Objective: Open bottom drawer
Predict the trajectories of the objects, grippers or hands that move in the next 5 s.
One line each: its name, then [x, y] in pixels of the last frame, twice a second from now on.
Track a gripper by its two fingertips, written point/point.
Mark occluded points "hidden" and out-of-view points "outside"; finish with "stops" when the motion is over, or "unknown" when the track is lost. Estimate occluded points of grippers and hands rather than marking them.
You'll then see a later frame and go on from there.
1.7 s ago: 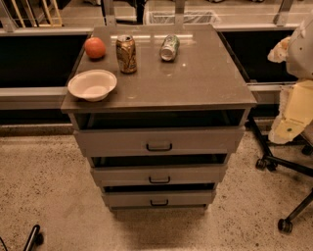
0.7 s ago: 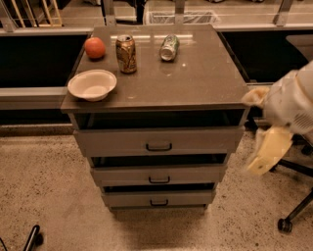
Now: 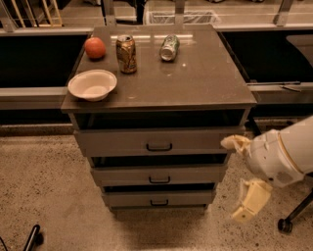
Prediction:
robot gripper with yellow fingers: [221, 143]/[233, 218] [200, 158]/[202, 226] [190, 170]/[187, 234] [188, 178]/[183, 239] [198, 185]/[194, 242] [208, 193]/[205, 247] [204, 197]/[202, 249] [200, 199]/[201, 249] [199, 203]/[205, 249] [197, 205]/[206, 249] [190, 203]/[200, 247]

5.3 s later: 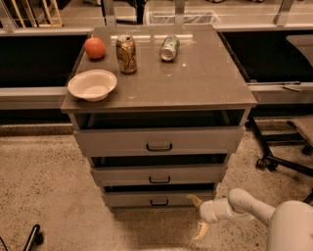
grey drawer with black handle: [159, 197] [159, 197] [159, 197] [159, 197] [159, 197] [159, 200] [158, 204] stops
robot gripper with yellow fingers: [187, 197]/[194, 239] [186, 189]/[190, 230] [187, 184]/[188, 224] [188, 185]/[189, 221] [190, 186]/[191, 216] [188, 193]/[189, 210] [186, 202]/[189, 215] [187, 203]/[190, 219] [184, 194]/[190, 222] [185, 192]/[195, 228] [187, 197]/[197, 234]

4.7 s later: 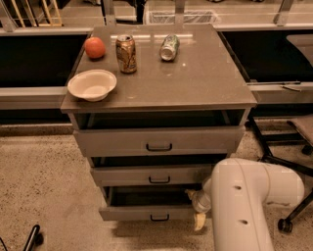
grey drawer with black handle: [158, 204] [158, 205] [159, 209] [159, 213] [159, 214] [159, 214] [159, 214] [159, 214] [159, 214] [159, 215] [159, 218]
robot gripper with yellow fingers: [186, 191]/[196, 230] [187, 200]/[198, 235] [187, 209]/[198, 242] [188, 216]/[198, 248] [186, 217]/[199, 249] [182, 214]/[193, 241] [184, 211]/[190, 226] [187, 210]/[189, 215] [186, 210]/[188, 215] [186, 217]/[188, 221] [184, 224]/[186, 228]

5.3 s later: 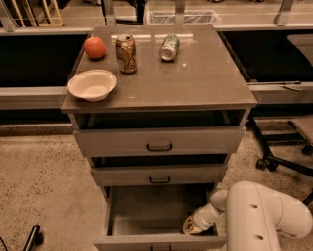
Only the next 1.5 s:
robot gripper with yellow fingers: [183, 228]/[185, 232] [187, 233]/[188, 238] stops

